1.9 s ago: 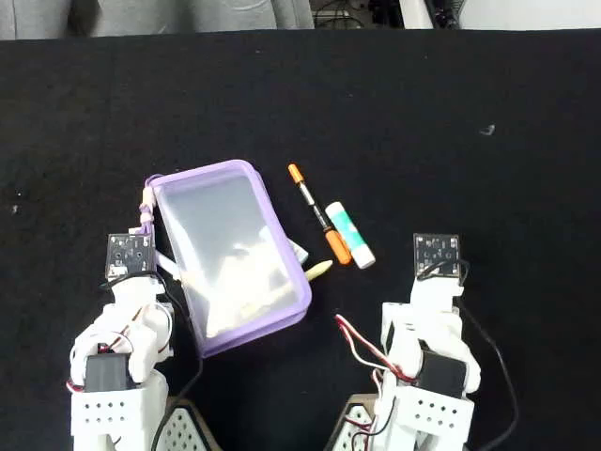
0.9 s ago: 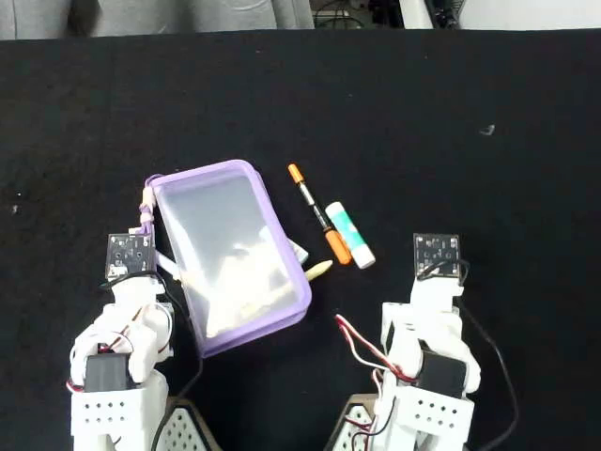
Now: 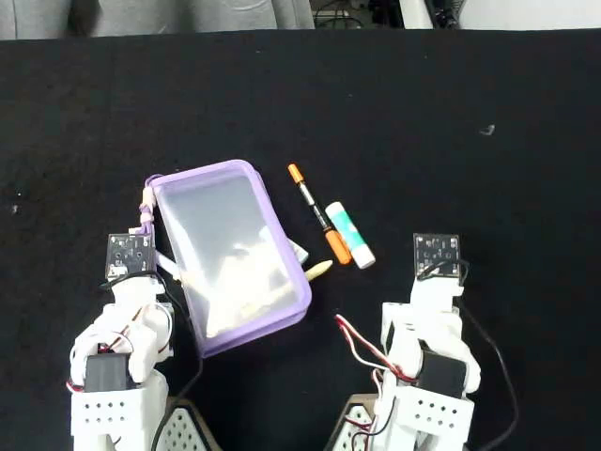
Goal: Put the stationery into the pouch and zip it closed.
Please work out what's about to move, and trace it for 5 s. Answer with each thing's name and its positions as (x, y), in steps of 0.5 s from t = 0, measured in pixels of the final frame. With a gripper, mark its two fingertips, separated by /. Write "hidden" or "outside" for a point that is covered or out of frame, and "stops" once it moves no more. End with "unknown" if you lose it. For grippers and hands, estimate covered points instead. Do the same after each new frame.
translucent purple zipper pouch: (232, 256) (232, 256) (233, 256) (239, 255) (247, 252) (247, 252) (247, 252) (246, 249) (244, 238) stops
left gripper: (146, 269)/(154, 269) (146, 269)/(154, 269) (157, 270)/(164, 271) (210, 284)/(217, 288) (252, 313)/(258, 318) (215, 293)/(222, 297) (107, 280)/(115, 278) (44, 307)/(50, 302) stops
right gripper: (418, 273)/(425, 274) (418, 273)/(425, 274) (418, 273)/(425, 274) (418, 273)/(425, 274) (418, 273)/(425, 274) (418, 273)/(425, 274) (416, 273)/(423, 274) (398, 272)/(407, 269) (352, 273)/(374, 255) (305, 265)/(334, 238) (255, 242)/(283, 215)

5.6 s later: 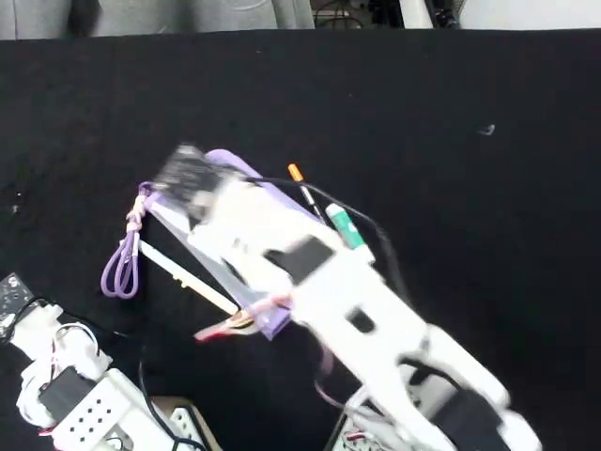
translucent purple zipper pouch: (246, 240) (246, 240) (245, 241) (247, 240) (252, 236) (251, 236) (256, 237) (290, 243) (303, 245) stops
left gripper: (40, 310)/(47, 305) (38, 312)/(45, 308) (23, 328)/(29, 323) (17, 335)/(23, 330) stops
right gripper: (194, 214)/(222, 188) (167, 210)/(192, 186) (150, 213)/(170, 190) (177, 208)/(192, 187) (220, 191)/(229, 170) (165, 191)/(184, 168) (150, 209)/(168, 183) (162, 223)/(172, 197) (162, 236)/(168, 213) (154, 247)/(159, 228) (155, 234)/(157, 227)

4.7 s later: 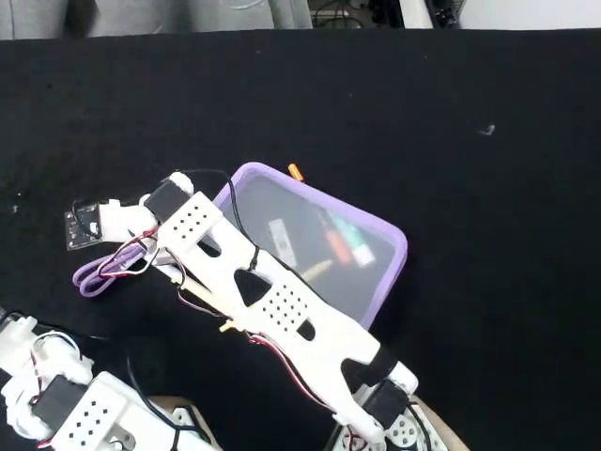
translucent purple zipper pouch: (303, 245) (300, 236) (294, 220) (262, 180) (229, 141) (222, 136) (245, 159) (258, 179) (268, 197) (346, 174) (418, 145)
right gripper: (151, 251)/(156, 235) (160, 208)/(163, 201) (174, 144)/(177, 136) (212, 110)/(217, 104) (250, 77)/(256, 71) (209, 72)/(215, 66) (191, 110)/(197, 104) (222, 125)/(228, 118) (263, 132)/(270, 125) (350, 91)/(358, 86) (422, 48)/(430, 44)

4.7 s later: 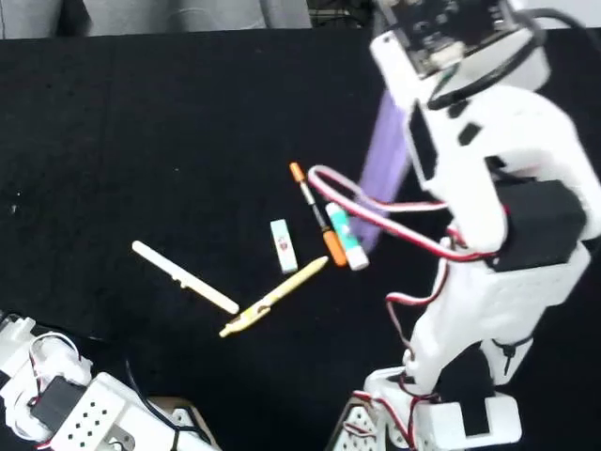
translucent purple zipper pouch: (394, 154) (434, 139) (366, 157) (335, 214) (361, 256) (408, 240) (414, 239) (419, 245) stops
right gripper: (397, 62)/(406, 57) (439, 39)/(446, 35) (350, 64)/(358, 60) (309, 140)/(315, 134) (316, 248)/(322, 242) (364, 264)/(371, 259) (369, 266)/(376, 261) (366, 273)/(387, 257) (356, 277)/(384, 256) (312, 300)/(336, 278) (311, 305)/(336, 283)

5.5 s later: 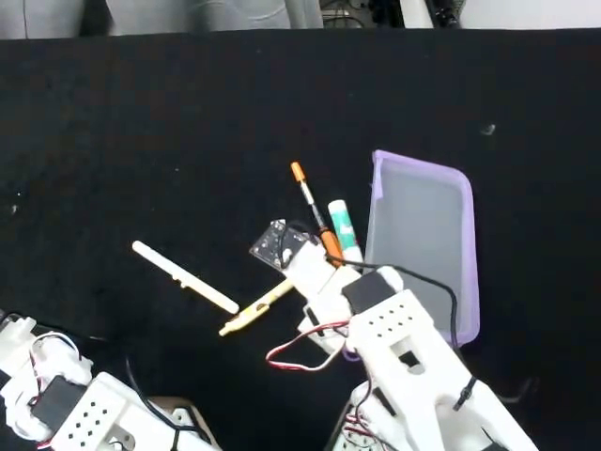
translucent purple zipper pouch: (421, 246) (421, 246) (421, 246) (421, 246) (421, 246) (415, 237) (407, 224) (405, 217) (404, 214) (407, 217) (408, 217)
left gripper: (17, 335)/(23, 330) (17, 335)/(23, 330) (17, 335)/(23, 330) (17, 335)/(23, 330) (17, 335)/(23, 330) (17, 335)/(23, 330) (32, 319)/(38, 314) (104, 285)/(110, 283) (227, 260)/(234, 263) (287, 249)/(312, 265) (296, 254)/(322, 288)
right gripper: (311, 310)/(335, 288) (304, 319)/(329, 297) (305, 317)/(328, 298) (309, 313)/(323, 302) (308, 303)/(316, 296) (308, 272)/(316, 265) (308, 240)/(315, 234) (307, 234)/(315, 227) (316, 240)/(324, 234) (319, 246)/(327, 241) (319, 244)/(327, 239)

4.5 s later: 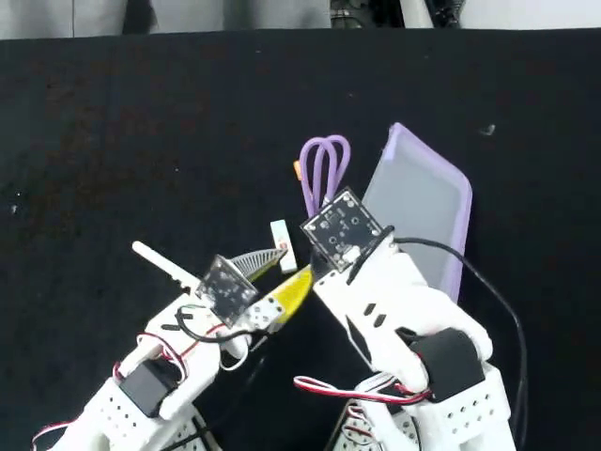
left gripper: (287, 249)/(312, 265) (296, 254)/(322, 288) (286, 244)/(315, 262) (303, 240)/(324, 260) (316, 237)/(336, 261) (329, 235)/(348, 262) (333, 232)/(352, 260) (330, 228)/(351, 256) (329, 226)/(350, 253) (335, 230)/(355, 255) (352, 231)/(359, 239)
right gripper: (319, 246)/(327, 241) (319, 244)/(327, 239) (319, 244)/(327, 239) (319, 244)/(327, 239) (320, 245)/(327, 239) (320, 246)/(328, 240) (321, 249)/(328, 243) (322, 255)/(329, 250) (325, 271)/(332, 265) (329, 277)/(337, 272) (332, 282)/(339, 276)

